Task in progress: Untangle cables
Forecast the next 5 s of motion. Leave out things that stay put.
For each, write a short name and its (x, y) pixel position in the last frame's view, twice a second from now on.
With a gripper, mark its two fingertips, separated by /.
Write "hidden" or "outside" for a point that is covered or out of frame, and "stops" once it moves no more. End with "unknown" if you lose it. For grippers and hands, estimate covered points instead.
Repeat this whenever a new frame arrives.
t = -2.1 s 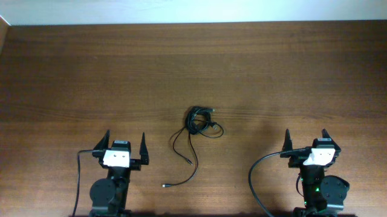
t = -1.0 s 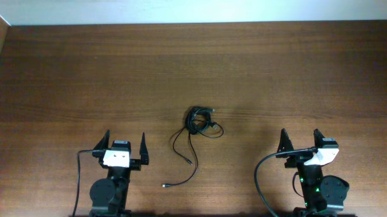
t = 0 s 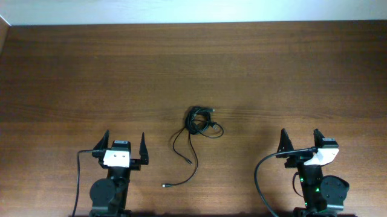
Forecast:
tangled black cables: (197, 128) (197, 128) (197, 128) (197, 128) (197, 128) (197, 128) (197, 128) (196, 127) (193, 121) (196, 105) (195, 108)
robot's left gripper: (110, 131)/(142, 133) (114, 128)/(147, 133) (114, 117)/(147, 124) (136, 98)/(164, 108) (160, 105)/(183, 115) (177, 103)/(192, 110) (179, 115)/(190, 117) (190, 119)/(191, 120) (181, 103)/(181, 103) (182, 95)/(182, 95) (181, 99)/(181, 99)

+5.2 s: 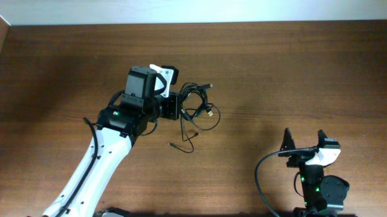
tangled black cables: (195, 109) (195, 109) (195, 109) (194, 108) (197, 116) (187, 114) (177, 112) (177, 113) (188, 121) (195, 125) (190, 121)
robot's left gripper: (181, 99)/(181, 99) (181, 99)/(181, 99) (181, 99)/(181, 99) (180, 99)/(180, 99) (187, 108)/(187, 108) (189, 111)/(189, 111) (158, 101)/(158, 101) (158, 100)/(158, 100) (179, 107)/(179, 107) (188, 110)/(188, 110) (172, 103)/(172, 103)
robot's right gripper: (287, 129)/(318, 131) (267, 137)/(277, 137) (266, 134)/(276, 147) (230, 136)/(238, 143) (205, 120)/(208, 124) (199, 117)/(199, 117) (203, 134)/(204, 134) (206, 137)/(210, 139) (198, 128)/(203, 132) (199, 133)/(200, 133) (204, 147)/(206, 148)

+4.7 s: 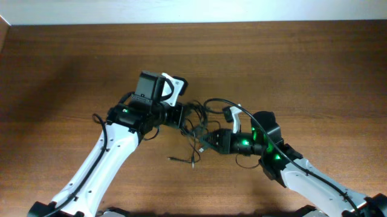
tangled black cables: (195, 125) (187, 119) (189, 119) (194, 120) (193, 121) (185, 118) (189, 118) (195, 121) (200, 124) (206, 128) (204, 130)
robot's left gripper: (184, 109)/(184, 109) (170, 107)/(170, 107) (169, 113)/(169, 113) (185, 112)/(185, 112) (179, 110)/(179, 110) (165, 107)/(165, 107) (175, 107)/(175, 107) (192, 114)/(192, 114) (199, 118)/(200, 118) (173, 115)/(200, 109) (183, 108)/(198, 108)
robot's right gripper: (200, 139)/(200, 139) (200, 144)/(211, 148) (198, 134)/(203, 142) (204, 129)/(206, 136) (204, 134)/(204, 134) (232, 134)/(232, 135) (233, 143)/(236, 146) (209, 136)/(214, 143) (213, 130)/(213, 130) (212, 129)/(212, 129) (210, 132)/(211, 132)

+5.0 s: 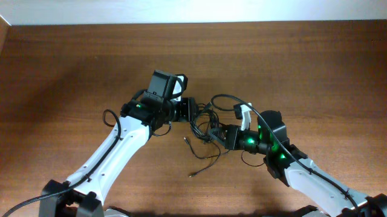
robot's left gripper: (183, 108)/(198, 108) (157, 107)/(164, 102) (149, 123)/(166, 109) (190, 97)/(190, 97) (223, 97)/(227, 101) (221, 104)/(221, 104) (210, 108)/(210, 108) (207, 110)/(212, 113) (208, 102)/(215, 106) (205, 102)/(213, 106) (210, 100)/(218, 105)

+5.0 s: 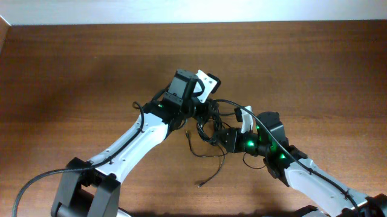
tangled black cables: (209, 132) (208, 134) (207, 136) (208, 142) (211, 144) (215, 137) (214, 133) (210, 130) (206, 128) (196, 119) (200, 116)
robot's left gripper: (210, 100)/(218, 105) (213, 105)/(219, 110) (212, 105)/(212, 105) (208, 131)/(208, 131) (206, 135)/(206, 135) (215, 136)/(215, 136) (149, 102)/(172, 98) (184, 117)/(193, 126) (197, 130)/(197, 130) (149, 110)/(149, 110) (187, 111)/(187, 111)
robot's right gripper: (214, 134)/(215, 134) (214, 134)/(215, 134) (214, 134)/(215, 134) (214, 135)/(215, 135) (214, 129)/(214, 129) (218, 119)/(218, 119) (214, 122)/(214, 122) (210, 123)/(210, 123) (212, 116)/(212, 116) (246, 135)/(246, 135) (217, 133)/(221, 135)

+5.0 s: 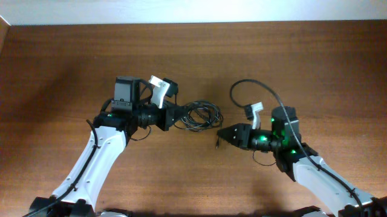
tangled black cables: (200, 116) (195, 114) (200, 116) (199, 116) (206, 116) (206, 117) (206, 119) (205, 120) (199, 119) (192, 118) (196, 120)
robot's left gripper: (187, 111)/(187, 111) (181, 109)/(181, 109) (187, 112)/(187, 112) (187, 112)/(187, 112) (197, 110)/(197, 110) (193, 95)/(193, 95) (191, 107)/(191, 107) (202, 109)/(202, 109) (188, 106)/(188, 106) (185, 106)/(185, 106) (191, 109)/(191, 109)
robot's right gripper: (217, 133)/(221, 135) (202, 142)/(212, 142) (203, 142)/(212, 141) (211, 128)/(219, 125) (207, 136)/(207, 136) (230, 147)/(231, 147) (222, 135)/(228, 137) (213, 136)/(221, 138) (213, 137)/(220, 140) (210, 125)/(217, 126) (206, 126)/(213, 125)

